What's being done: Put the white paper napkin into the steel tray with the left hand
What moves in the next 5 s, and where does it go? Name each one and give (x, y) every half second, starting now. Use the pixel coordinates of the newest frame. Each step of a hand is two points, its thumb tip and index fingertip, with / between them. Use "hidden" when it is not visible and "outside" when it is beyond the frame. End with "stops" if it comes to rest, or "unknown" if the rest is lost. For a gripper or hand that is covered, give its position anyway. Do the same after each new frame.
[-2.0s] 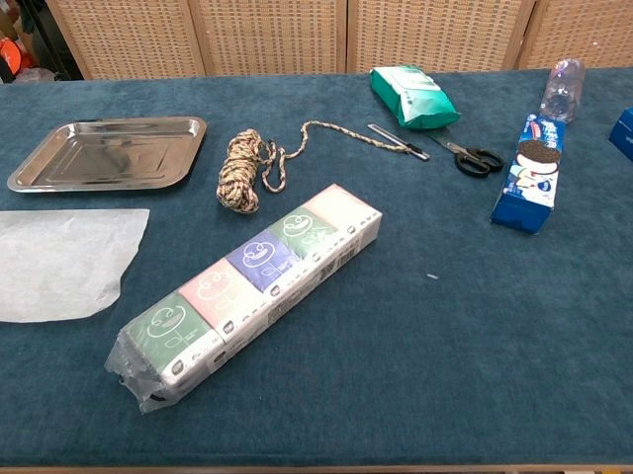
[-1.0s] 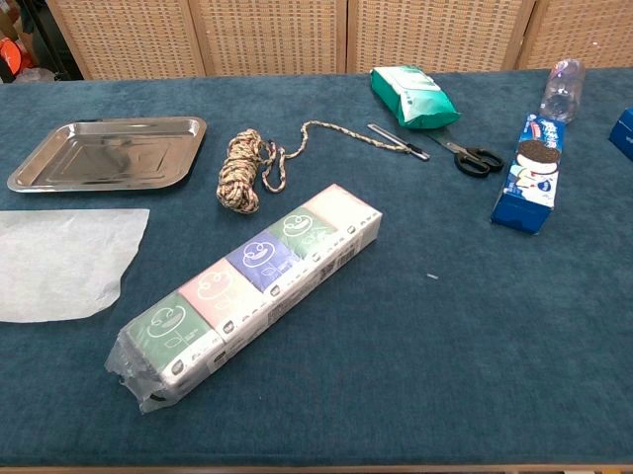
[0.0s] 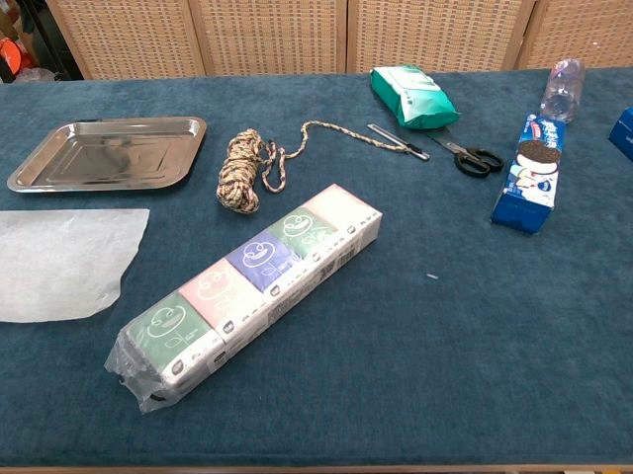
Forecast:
left robot hand: outside (0, 262)/(11, 226) (2, 286)/(28, 256) (5, 306)/(38, 283) (5, 308)/(40, 292) (5, 311)/(31, 304) (1, 313)/(23, 295) (3, 315)/(33, 283) (4, 319)/(39, 280) (2, 324)/(36, 285) (1, 329)/(36, 289)

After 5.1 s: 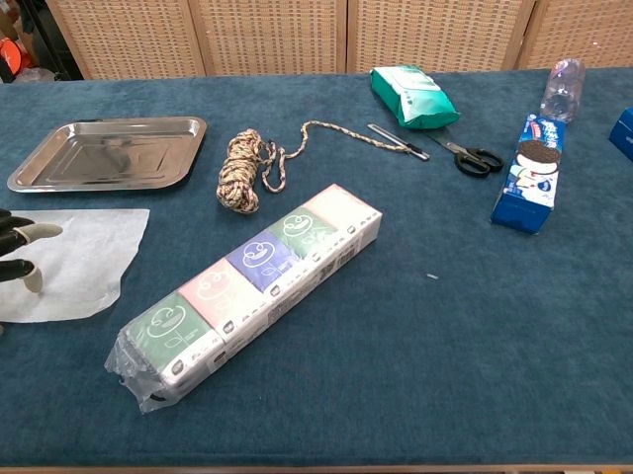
white paper napkin: (53, 264) (54, 263) (58, 259) (51, 243) (23, 216) (19, 169) (38, 133) (36, 161) (64, 149) (80, 149) (88, 146)
left robot hand: (1, 330)/(36, 290) (1, 317)/(20, 293) (0, 293)/(4, 283) (0, 271)/(0, 263) outside outside outside outside (4, 138)/(10, 123) (18, 143)/(23, 128) (30, 143)/(33, 129)

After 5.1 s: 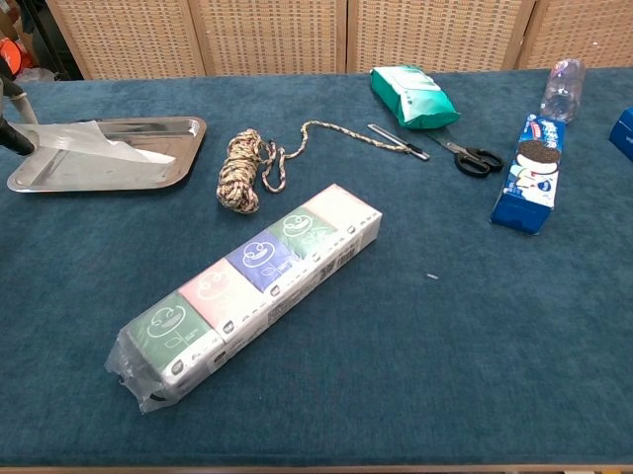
white paper napkin: (89, 145) (98, 150) (104, 150) (109, 147) (114, 147) (115, 149) (110, 149) (104, 149) (105, 151) (111, 153) (113, 153)
left robot hand: (32, 143)/(35, 129) (41, 150)/(43, 136) (48, 154)/(47, 139) (59, 159)/(58, 146) (77, 167)/(72, 154) (93, 167)/(81, 153) (98, 159)/(82, 143) (96, 152)/(79, 135) (95, 136)/(78, 119) (97, 113)/(78, 95) (100, 116)/(84, 95)

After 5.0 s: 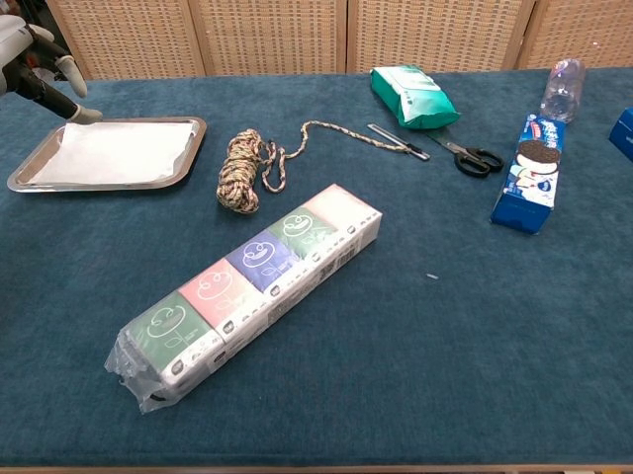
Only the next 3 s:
left robot hand: (100, 116)/(84, 95) (70, 117)/(65, 79) outside outside outside outside outside

